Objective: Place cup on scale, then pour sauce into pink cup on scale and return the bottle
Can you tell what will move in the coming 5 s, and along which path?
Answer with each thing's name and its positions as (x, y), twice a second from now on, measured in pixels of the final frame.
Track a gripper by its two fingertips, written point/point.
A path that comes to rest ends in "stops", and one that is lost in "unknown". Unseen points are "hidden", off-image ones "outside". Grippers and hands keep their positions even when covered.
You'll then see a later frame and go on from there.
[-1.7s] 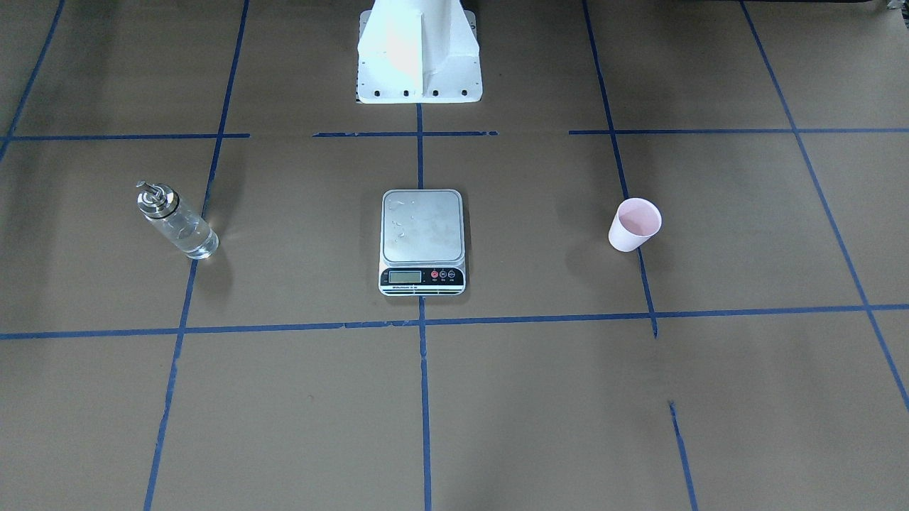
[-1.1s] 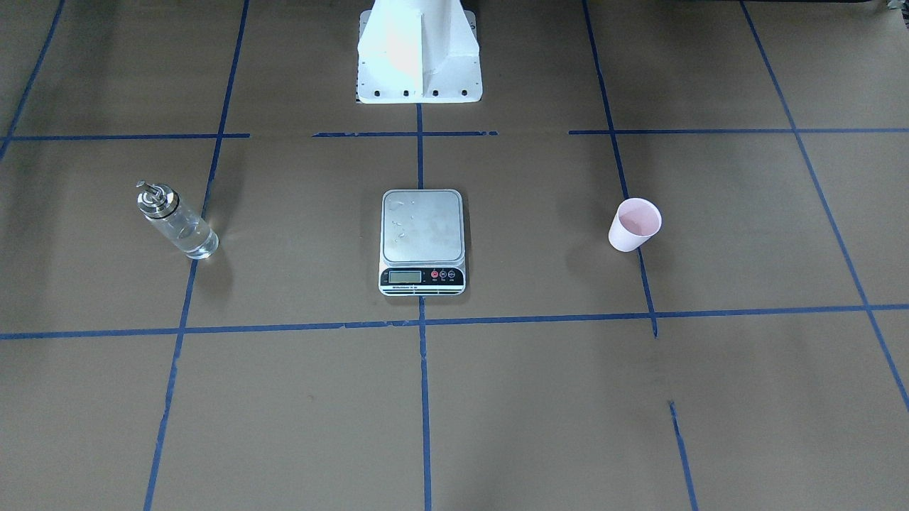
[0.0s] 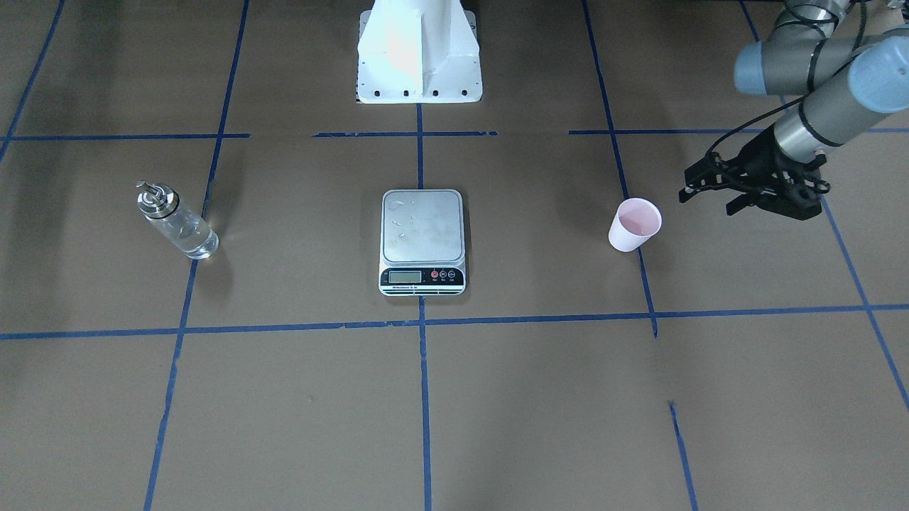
pink cup: (633, 226) (633, 226) (633, 226) (620, 223) (592, 218) (537, 213) (477, 208) (418, 203) stops
robot's left gripper: (726, 211)/(682, 199) (689, 211)/(646, 202) (673, 218)/(634, 210) (659, 227)/(633, 222) (619, 219)/(618, 219) (508, 201)/(506, 201) (447, 197)/(446, 197) (438, 200)/(436, 200) (447, 204)/(430, 205) (460, 160)/(431, 158) (473, 149)/(442, 144)
robot's right gripper: outside outside outside outside outside outside (3, 267)/outside (4, 268)/outside (6, 268)/outside (31, 264)/outside (86, 223)/(43, 253)

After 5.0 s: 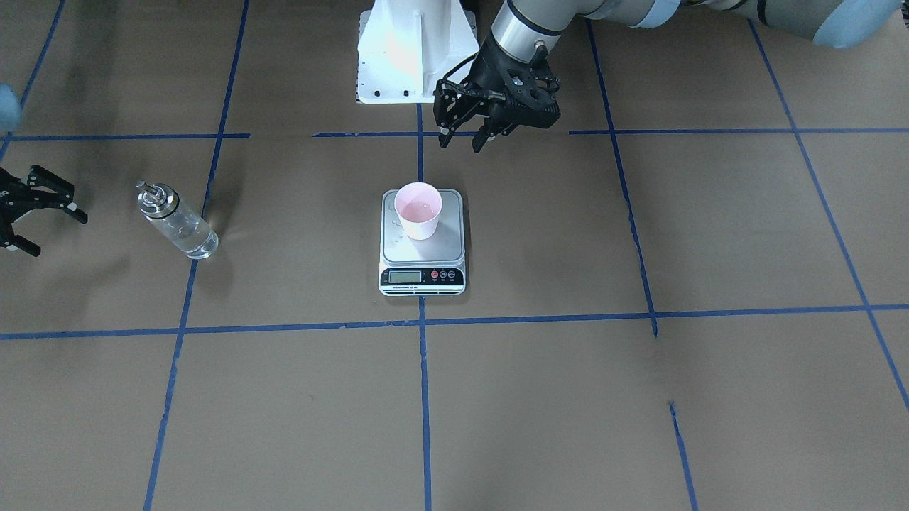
robot's left gripper: (473, 149)/(442, 144) (482, 160)/(451, 156) (498, 173)/(466, 169) (503, 176)/(470, 172) (504, 174)/(470, 170) (504, 174)/(470, 169) (508, 176)/(473, 172) (513, 180)/(477, 176) (515, 181)/(478, 178) (515, 182)/(479, 178) (535, 191)/(497, 188)
robot's right gripper: (88, 221)/(45, 251) (134, 192)/(97, 228) (186, 183)/(148, 219) (192, 163)/(153, 194) (166, 180)/(123, 201) (195, 176)/(148, 193) (214, 164)/(165, 178) (210, 178)/(158, 188) (202, 193)/(151, 199) (204, 205)/(152, 208) (207, 212)/(154, 214)

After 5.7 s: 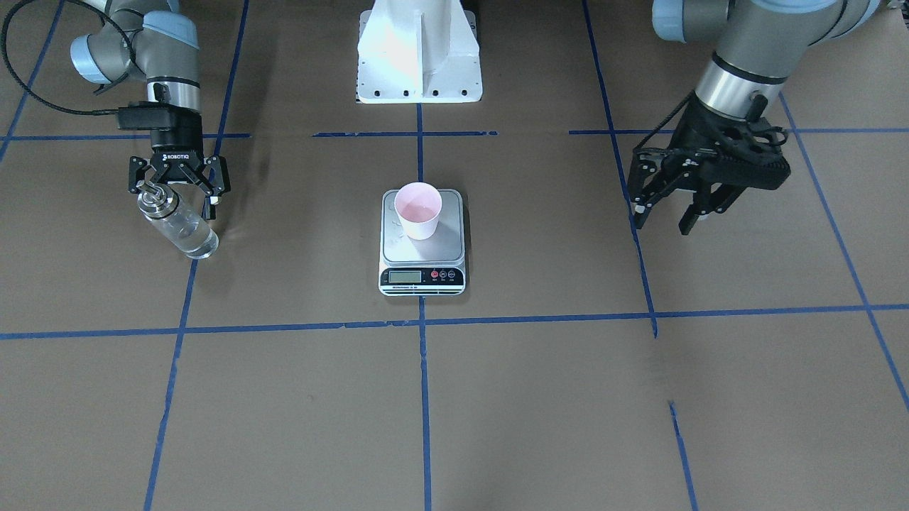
clear glass bottle with metal spout: (179, 221) (179, 221) (179, 220) (178, 217) (178, 214) (192, 212) (218, 211) (232, 210) (276, 208) (292, 204) (303, 199)
robot's left gripper: (675, 230)/(633, 225) (760, 231)/(713, 224) (773, 225)/(726, 218) (775, 221)/(727, 214) (799, 221)/(749, 213) (829, 221)/(777, 213) (830, 221)/(777, 213) (829, 223)/(777, 215) stops
robot's right gripper: (210, 220)/(157, 221) (211, 230)/(159, 230) (214, 235)/(163, 235) (207, 241)/(163, 240) (205, 242)/(167, 242) (213, 237)/(171, 236) (240, 240)/(197, 237) (257, 239)/(214, 236) (295, 236)/(253, 233) (298, 233)/(260, 226) (302, 222)/(275, 211)

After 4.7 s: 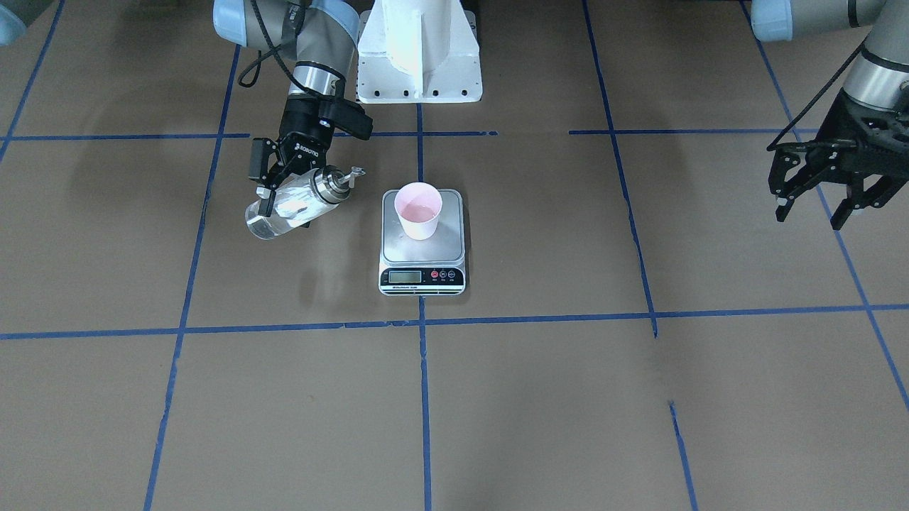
clear glass bottle with metal spout: (298, 203) (308, 196) (313, 193) (314, 194) (315, 194) (314, 195) (312, 195) stops
robot's right gripper: (301, 228)/(266, 219) (303, 218)/(281, 206) (305, 217)/(290, 206) (302, 218)/(292, 207) (299, 217)/(295, 206) (294, 218)/(296, 207) (291, 218)/(297, 206) (289, 217)/(297, 206) (290, 218)/(298, 206) (290, 219)/(296, 207) (291, 223)/(286, 212)

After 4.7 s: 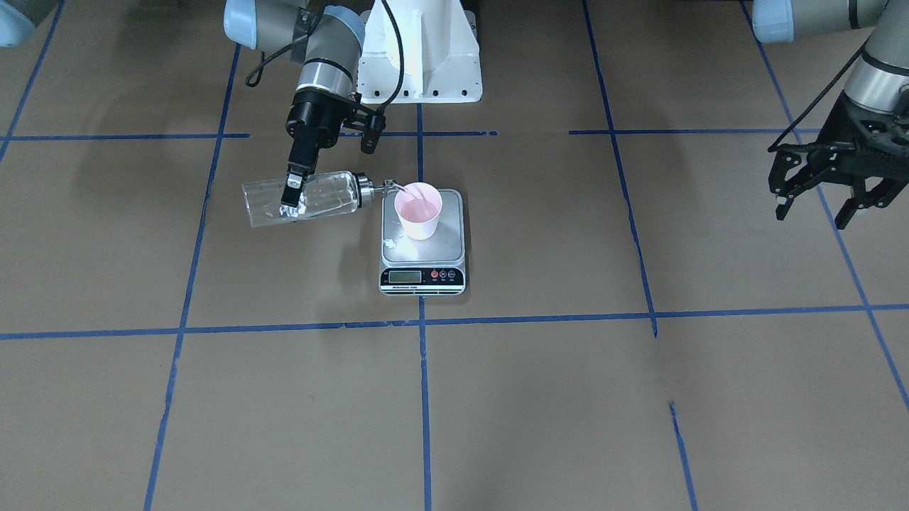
clear glass bottle with metal spout: (308, 197) (307, 199) (306, 201) (305, 201) (300, 199) (258, 203) (215, 207) (194, 212) (191, 217) stops
robot's right gripper: (290, 221)/(290, 209) (294, 224)/(283, 212) (301, 226)/(278, 215) (310, 226)/(278, 218) (314, 226)/(276, 222) (286, 229)/(247, 227) (239, 227)/(200, 228) (221, 236)/(183, 235) (219, 241)/(182, 240) stops

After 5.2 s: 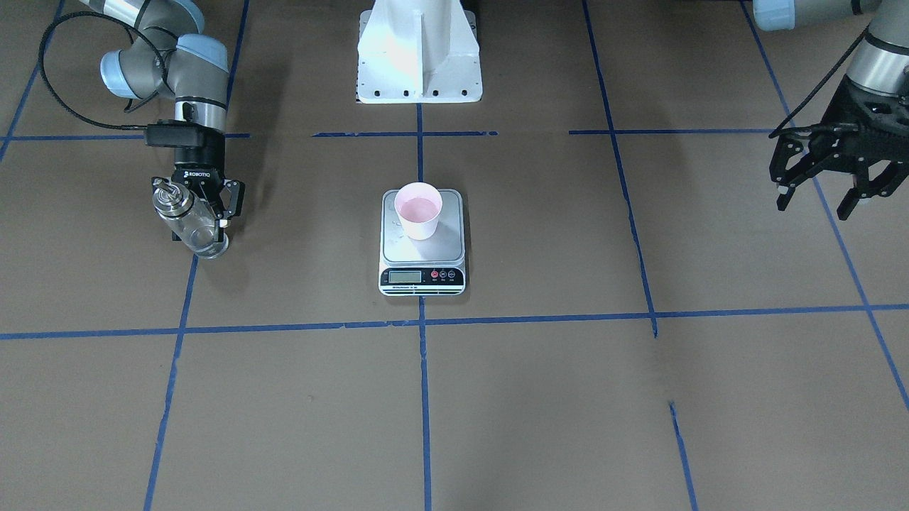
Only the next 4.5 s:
robot's right gripper: (218, 242)/(181, 241) (223, 239)/(172, 237) (225, 236)/(172, 235) (227, 226)/(175, 226) (222, 205)/(172, 208) (181, 192)/(132, 199) (150, 201)/(98, 209) (112, 251)/(55, 260) (62, 335)/outside outside

